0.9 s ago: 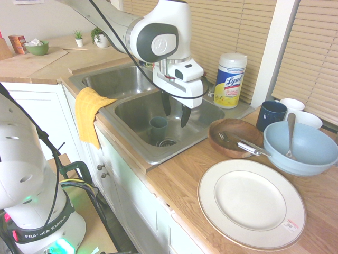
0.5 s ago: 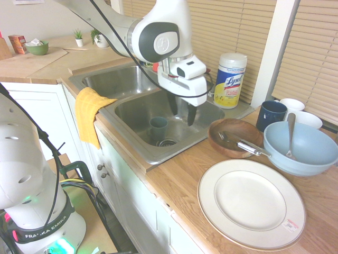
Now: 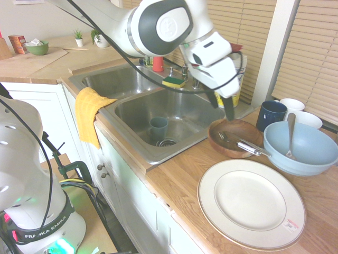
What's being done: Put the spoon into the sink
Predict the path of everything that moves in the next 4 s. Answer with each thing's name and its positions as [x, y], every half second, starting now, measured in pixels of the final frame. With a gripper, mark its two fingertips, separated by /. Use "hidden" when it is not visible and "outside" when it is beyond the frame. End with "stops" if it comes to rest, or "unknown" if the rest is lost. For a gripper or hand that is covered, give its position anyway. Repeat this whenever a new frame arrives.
metal spoon: [291, 137] [291, 137] [291, 137] [293, 137] [300, 138] [306, 140] [309, 141] [306, 128] [256, 87]
robot gripper: [216, 107]/[231, 120] [247, 121]/[263, 134] [278, 134]/[296, 147] [290, 138]/[307, 149] [299, 145]/[310, 152] [305, 151]/[309, 153] [310, 150]/[314, 153] [307, 130]/[311, 133] [256, 88]/[259, 90]

